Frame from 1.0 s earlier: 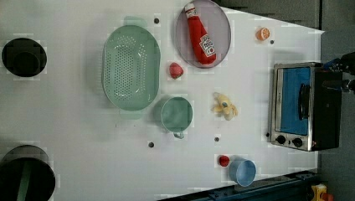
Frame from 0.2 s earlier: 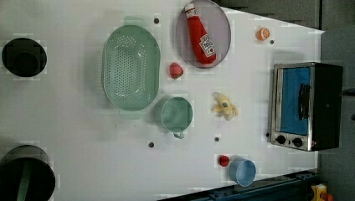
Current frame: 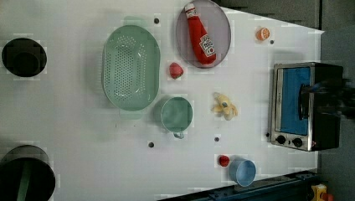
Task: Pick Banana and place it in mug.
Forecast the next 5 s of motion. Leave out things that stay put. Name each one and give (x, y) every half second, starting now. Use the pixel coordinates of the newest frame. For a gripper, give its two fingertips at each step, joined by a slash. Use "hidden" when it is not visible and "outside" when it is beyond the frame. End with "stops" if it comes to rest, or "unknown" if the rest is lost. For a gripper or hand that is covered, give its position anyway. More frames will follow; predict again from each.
yellow plush peeled banana: (225, 107) (225, 107) (225, 107) (225, 108) (225, 106) (245, 105) (275, 106) (288, 101) (259, 108) (218, 107) (196, 108)
black robot gripper: (305, 89)/(317, 110) (245, 117)/(263, 122) (234, 107)/(247, 107) (221, 115)/(233, 114) (219, 113)/(227, 113) (240, 113)/(246, 113) (269, 115)/(275, 116) (280, 110)/(286, 112) (251, 119)/(257, 121) (210, 119)/(217, 121) (192, 120)/(202, 120)

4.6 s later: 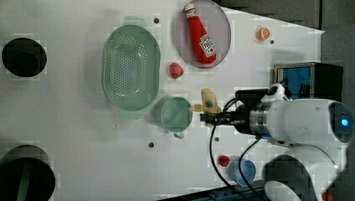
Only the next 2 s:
yellow plush peeled banana: (207, 106) (191, 110) (174, 114) stops
black robot gripper: (200, 117)/(207, 118) (189, 121)/(199, 121) (178, 125)/(192, 124) (227, 112)/(243, 117) (305, 98)/(321, 111)

